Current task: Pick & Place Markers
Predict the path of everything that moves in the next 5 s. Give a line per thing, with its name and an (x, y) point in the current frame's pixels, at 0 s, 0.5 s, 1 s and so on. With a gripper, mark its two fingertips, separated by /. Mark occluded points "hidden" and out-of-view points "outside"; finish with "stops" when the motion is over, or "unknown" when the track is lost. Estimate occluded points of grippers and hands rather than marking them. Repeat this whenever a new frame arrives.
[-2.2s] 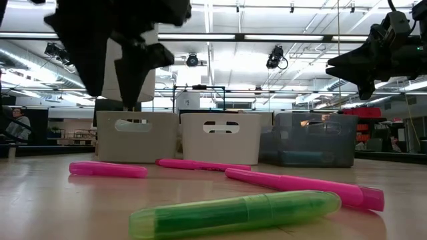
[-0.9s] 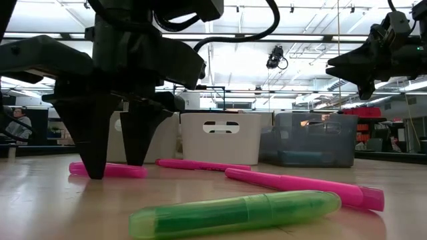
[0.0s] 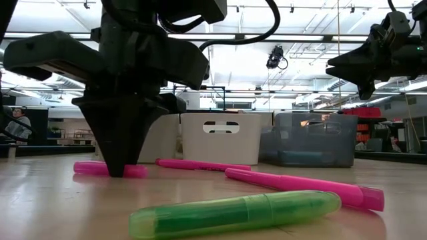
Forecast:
pink highlighter: (110, 169) (112, 137) (115, 105) (117, 73) (129, 66) (147, 77) (157, 84) (157, 94) (158, 111) hidden hidden
robot's left gripper: (123, 180)/(116, 181) (122, 162)/(117, 162) (131, 97)/(127, 96) (128, 76)/(124, 74) (139, 68)/(137, 66) (160, 81)/(162, 79) (163, 86)/(167, 85) (161, 91)/(164, 90) (162, 112)/(166, 111) (156, 133)/(160, 132) (155, 152)/(159, 151)

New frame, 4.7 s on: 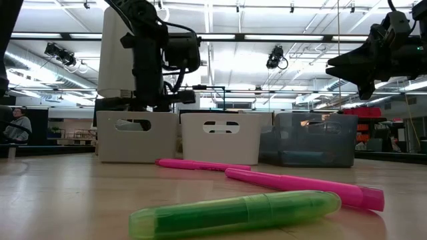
robot's left gripper: (155, 141)/(159, 141) (153, 152)/(157, 152) (154, 152)/(157, 152) (150, 153)/(161, 152) (149, 143)/(175, 141) (166, 100)/(181, 87) (124, 63)/(108, 39) (92, 52)/(52, 18) (133, 40)/(101, 5) (165, 34)/outside (173, 41)/outside

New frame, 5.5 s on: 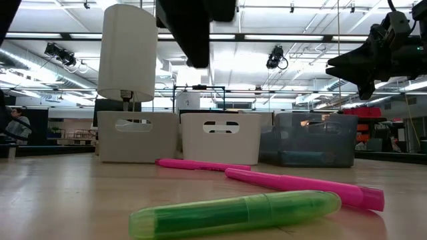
green highlighter: (236, 214) (236, 214) (236, 214) (236, 214) (236, 203) (206, 180) (195, 96) (176, 76) (153, 76) (130, 75) (109, 71)
robot's left gripper: (202, 69)/(223, 26) (233, 126)/(281, 102) (243, 198)/(313, 225) (245, 206)/(300, 239) (264, 214)/(278, 222) (233, 197)/(241, 203) (219, 111)/(224, 109) (197, 57)/(200, 52) (187, 54)/(189, 49) (153, 88)/(153, 86) (128, 80)/(129, 78)

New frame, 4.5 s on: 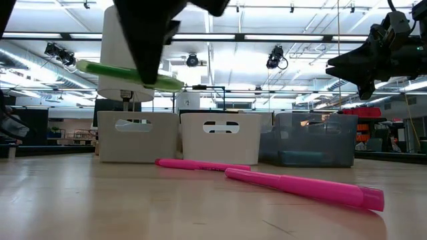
green highlighter: (130, 75) (109, 71) (131, 87) (152, 94) (150, 106) (148, 118) hidden hidden hidden hidden hidden
beige plastic bin: (138, 137) (138, 137) (138, 137) (138, 137) (138, 137) (138, 137) (138, 137) (142, 137) (146, 137) (149, 137) (152, 137)
white plastic bin: (221, 139) (221, 139) (221, 139) (221, 139) (221, 139) (221, 139) (221, 139) (224, 139) (231, 139) (238, 139) (244, 139)
translucent grey bin: (310, 140) (310, 140) (310, 140) (310, 140) (310, 140) (310, 140) (310, 140) (310, 140) (315, 140) (321, 140) (326, 140)
robot's left gripper: (153, 88)/(153, 86) (128, 80)/(129, 78) (138, 93)/(142, 91) (156, 98)/(160, 97) (157, 101)/(162, 100) (154, 122)/(158, 121) (161, 146)/(166, 145) (164, 147)/(173, 145) (170, 140)/(189, 134) (180, 116)/(199, 106) (155, 82)/(163, 66)

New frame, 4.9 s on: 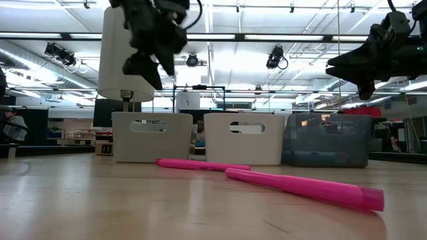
robot's left gripper: (162, 90)/(174, 76) (109, 63)/(99, 39) (62, 67)/(33, 36) (105, 63)/(90, 43) (112, 52)/(103, 36) (114, 59)/(106, 44) (114, 62)/(107, 47) (112, 58)/(101, 39) stops
robot's right gripper: (327, 65)/(325, 72) (327, 65)/(325, 72) (327, 65)/(325, 72) (327, 65)/(325, 72) (327, 65)/(325, 72) (327, 65)/(325, 72) (327, 65)/(325, 72) (327, 65)/(325, 72) (327, 65)/(325, 72) (327, 56)/(325, 67) (315, 17)/(314, 35)

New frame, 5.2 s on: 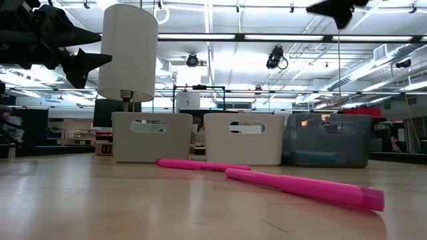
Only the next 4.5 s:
robot's right gripper: outside/(305, 13) outside outside outside/(402, 19) outside outside outside outside outside outside

